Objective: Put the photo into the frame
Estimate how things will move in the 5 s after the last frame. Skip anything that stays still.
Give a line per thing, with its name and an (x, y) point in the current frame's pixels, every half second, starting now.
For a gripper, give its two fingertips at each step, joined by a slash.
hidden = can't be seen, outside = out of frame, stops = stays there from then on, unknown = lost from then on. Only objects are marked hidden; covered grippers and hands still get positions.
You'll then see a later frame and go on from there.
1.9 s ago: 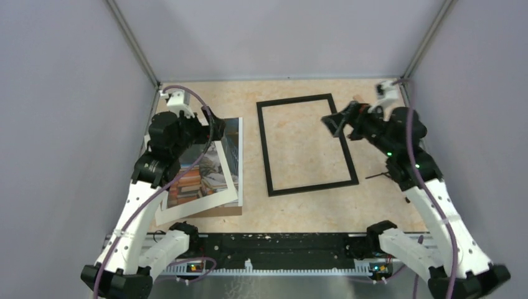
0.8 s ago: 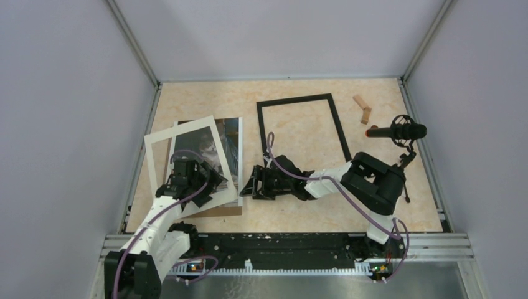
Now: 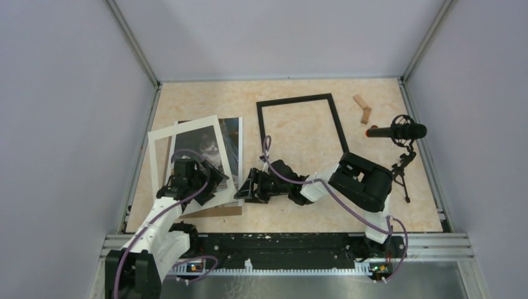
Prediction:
clear glazing sheet: (204, 164) (204, 164) (204, 164) (205, 164) (248, 157) (293, 150) (295, 150) (296, 151) (296, 151) (297, 149) (300, 146)
robot's left gripper: (215, 194)/(227, 178) (216, 193)/(229, 177) (217, 193)/(230, 178) (217, 194)/(231, 180) (216, 153)/(232, 147) (232, 160)/(247, 155) (251, 170)/(265, 164) (257, 185)/(270, 178) (258, 184)/(271, 177) (251, 164)/(266, 161) (245, 160)/(262, 156)
robot's right gripper: (234, 196)/(243, 199) (231, 191)/(237, 196) (234, 193)/(239, 197) (234, 196)/(234, 196) (260, 165)/(260, 165) (327, 160)/(327, 161) (329, 162)/(330, 163) (326, 173)/(331, 178) (331, 174)/(332, 176) (329, 155)/(329, 155) (334, 140)/(334, 140)

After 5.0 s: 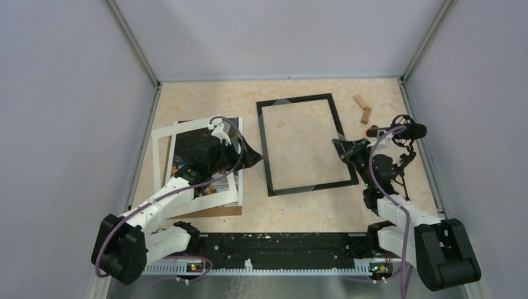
robot's left gripper: (245, 160)/(262, 156) (254, 175)/(269, 168) (249, 179)/(265, 172) (248, 177)/(264, 172) (246, 177)/(262, 172) (244, 155)/(261, 152) (241, 129)/(260, 128) (238, 118)/(258, 121) (235, 121)/(256, 125) stops
robot's right gripper: (335, 138)/(335, 138) (331, 145)/(331, 145) (314, 181)/(324, 184) (305, 165)/(315, 169) (297, 148)/(302, 151) (303, 142)/(303, 142) (311, 129)/(311, 129) (320, 126)/(320, 126) (324, 126)/(324, 126) stops

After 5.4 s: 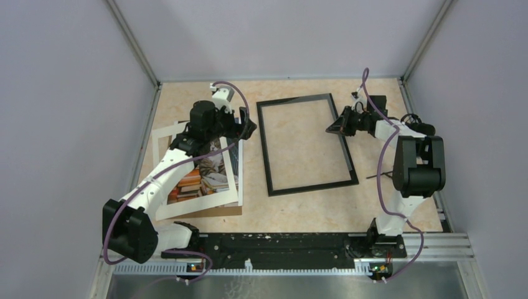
robot's left gripper: (235, 121)/(255, 125) (235, 122)/(255, 126) (235, 123)/(255, 126) (223, 124)/(245, 125) (195, 174)/(213, 161) (216, 174)/(232, 163) (232, 171)/(248, 165) (242, 173)/(258, 168) (243, 173)/(259, 168) (243, 173)/(259, 168) (205, 176)/(222, 162)
robot's right gripper: (327, 130)/(327, 130) (326, 131)/(326, 131) (317, 131)/(337, 135) (329, 119)/(354, 118) (251, 151)/(267, 151) (327, 164)/(349, 168) (328, 177)/(346, 180) (326, 179)/(342, 183) (323, 174)/(339, 178) (323, 173)/(342, 175) (264, 177)/(277, 178)

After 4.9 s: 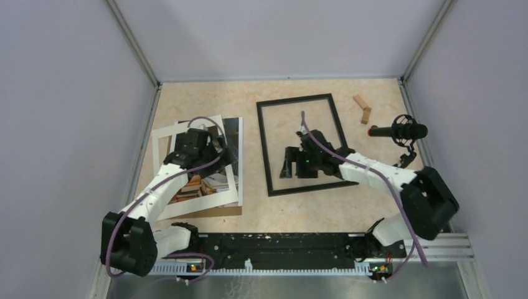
white mat board: (191, 166) (191, 166) (200, 163) (209, 159) (215, 157) (218, 157) (217, 158) (211, 161) (211, 163) (213, 165) (206, 171)
robot's left gripper: (216, 171)/(235, 160) (203, 191)/(219, 175) (210, 200)/(224, 183) (213, 199)/(226, 182) (224, 196)/(236, 179) (227, 195)/(238, 179) (228, 196)/(238, 178) (227, 195)/(238, 178) (230, 197)/(241, 181) (232, 200)/(242, 183) (233, 202)/(244, 185)
robot's right gripper: (281, 175)/(297, 175) (234, 183)/(240, 184) (231, 189)/(237, 190) (228, 187)/(234, 189) (240, 190)/(248, 194) (247, 189)/(260, 193) (240, 192)/(254, 198) (241, 183)/(251, 192) (243, 183)/(254, 193) (241, 196)/(251, 204) (241, 192)/(251, 201)

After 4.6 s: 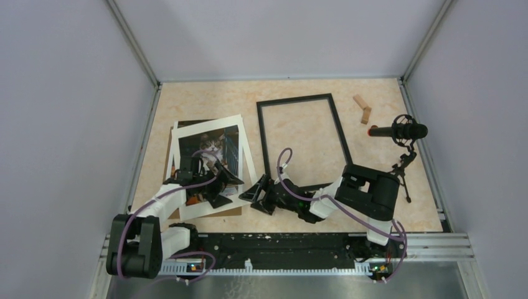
white mat board: (213, 165) (204, 173) (202, 173) (203, 173) (204, 173) (204, 173) (204, 173) (204, 173) (207, 169) (212, 181) (220, 195)
robot's left gripper: (232, 200)/(243, 183) (234, 202)/(244, 185) (232, 192)/(245, 179) (234, 195)/(245, 180) (229, 182)/(242, 171) (231, 181)/(241, 175) (244, 185)/(254, 182) (247, 186)/(256, 183) (250, 186)/(258, 183) (259, 179)/(265, 175) (265, 175)/(276, 170)
robot's right gripper: (240, 195)/(250, 203) (241, 190)/(251, 199) (248, 183)/(259, 192) (246, 182)/(257, 192) (249, 184)/(264, 189) (252, 188)/(263, 188) (254, 198)/(260, 199) (251, 200)/(256, 201) (250, 196)/(254, 197) (256, 183)/(262, 185) (288, 172)/(303, 177)

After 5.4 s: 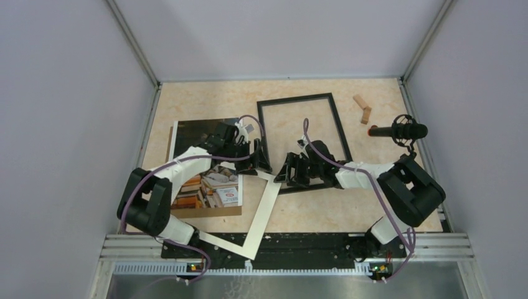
white mat board: (225, 205) (220, 201) (259, 163) (302, 123) (305, 135) (305, 135) (305, 135) (302, 135) (297, 135) (292, 137) (285, 137)
robot's left gripper: (258, 173)/(272, 169) (254, 170)/(268, 168) (246, 147)/(262, 147) (244, 144)/(260, 144) (241, 154)/(259, 152) (249, 167)/(262, 159) (257, 166)/(263, 160) (259, 159)/(259, 159) (253, 153)/(253, 153) (251, 156)/(251, 156) (204, 93)/(221, 86)
robot's right gripper: (275, 179)/(287, 183) (270, 179)/(271, 180) (282, 125)/(282, 125) (337, 27)/(338, 26) (290, 82)/(302, 75) (292, 139)/(312, 131) (299, 141)/(320, 132) (291, 155)/(309, 138) (272, 173)/(277, 150) (274, 158)/(276, 154) (271, 127)/(271, 127)

